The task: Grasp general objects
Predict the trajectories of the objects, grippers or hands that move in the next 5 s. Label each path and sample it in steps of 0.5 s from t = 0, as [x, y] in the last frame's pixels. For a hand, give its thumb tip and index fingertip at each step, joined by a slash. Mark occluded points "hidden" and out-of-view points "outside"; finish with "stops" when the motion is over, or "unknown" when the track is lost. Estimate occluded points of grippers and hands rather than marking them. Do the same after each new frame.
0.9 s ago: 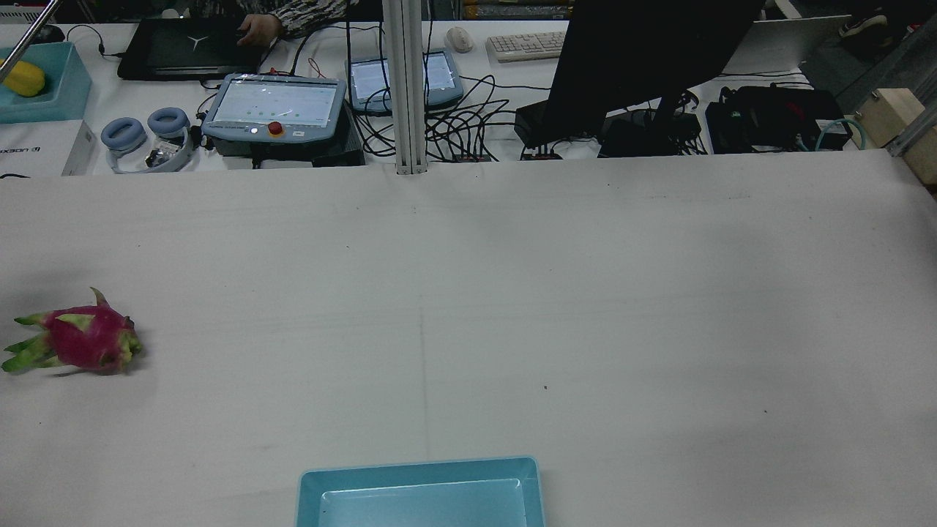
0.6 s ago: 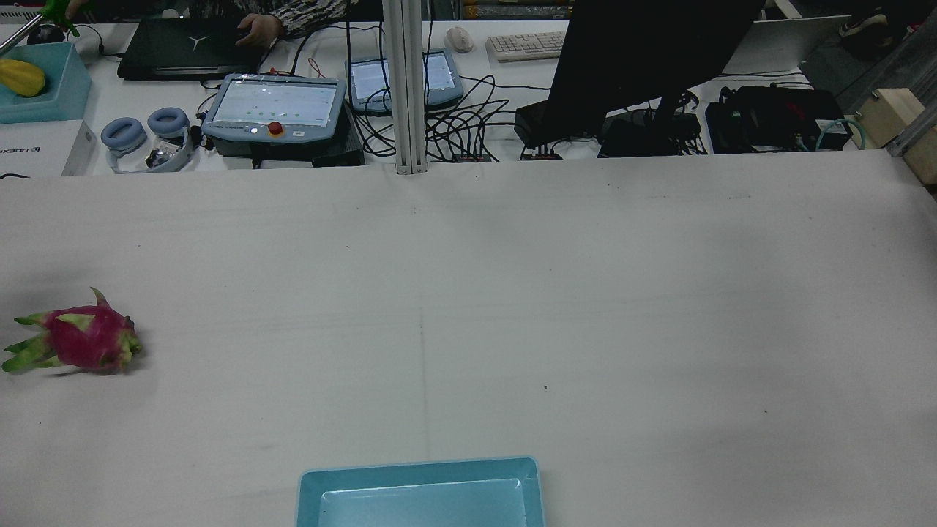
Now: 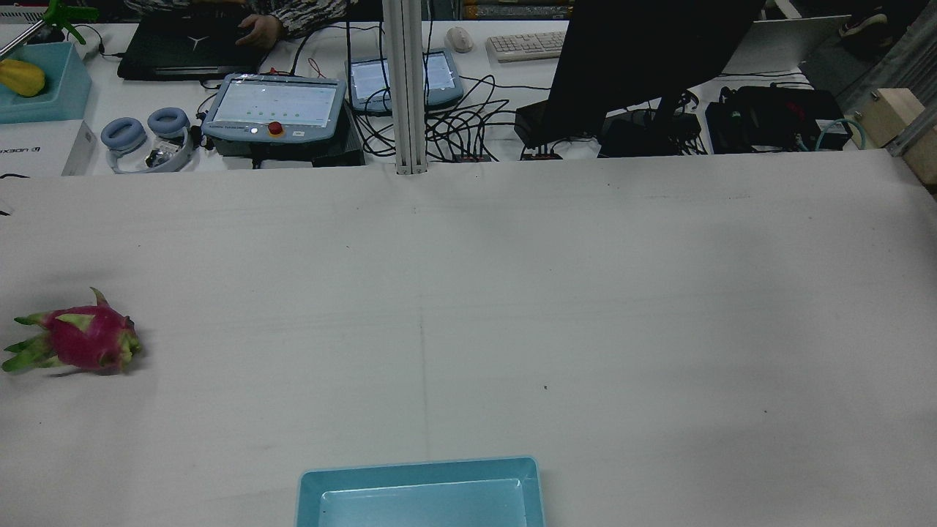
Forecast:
five-fingered robot hand: outside [0, 309]/[41, 276] [10, 332]/[98, 266] [29, 353]/[153, 235] [29, 363]/[154, 246] [30, 372]/[157, 263] [32, 374]/[148, 284] [43, 377]/[144, 303] [53, 378]/[142, 320] stops

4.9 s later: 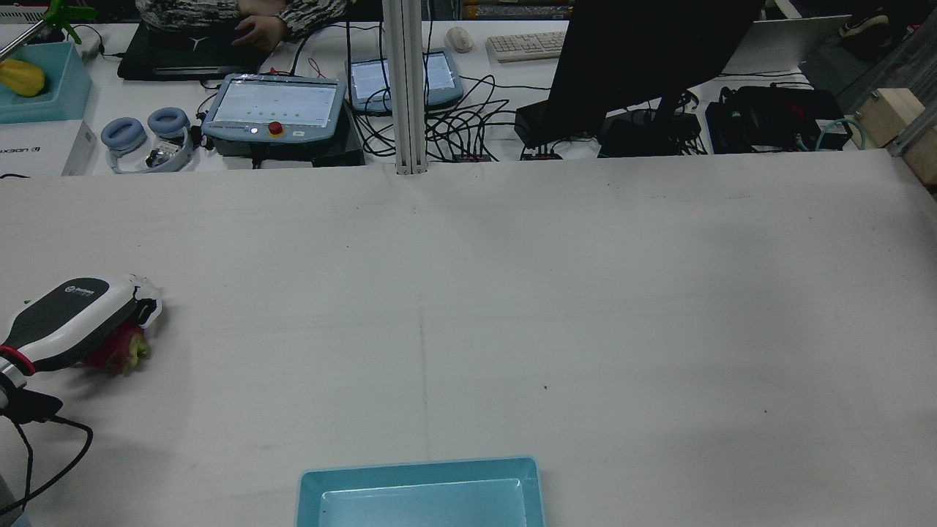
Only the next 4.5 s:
pink dragon fruit: [97, 340] [102, 337] [131, 337] [150, 341] [197, 383] [272, 456] [329, 498] [359, 508] [378, 516] [382, 522]
five-fingered robot hand: [59, 375]/[145, 324] [55, 378]/[137, 322] [76, 379]/[149, 319] [84, 378]/[151, 313] [120, 418]/[188, 349] [188, 490]/[259, 423] [247, 526]/[316, 474] [288, 526]/[352, 494] [308, 526]/[396, 487] [302, 526]/[452, 447]

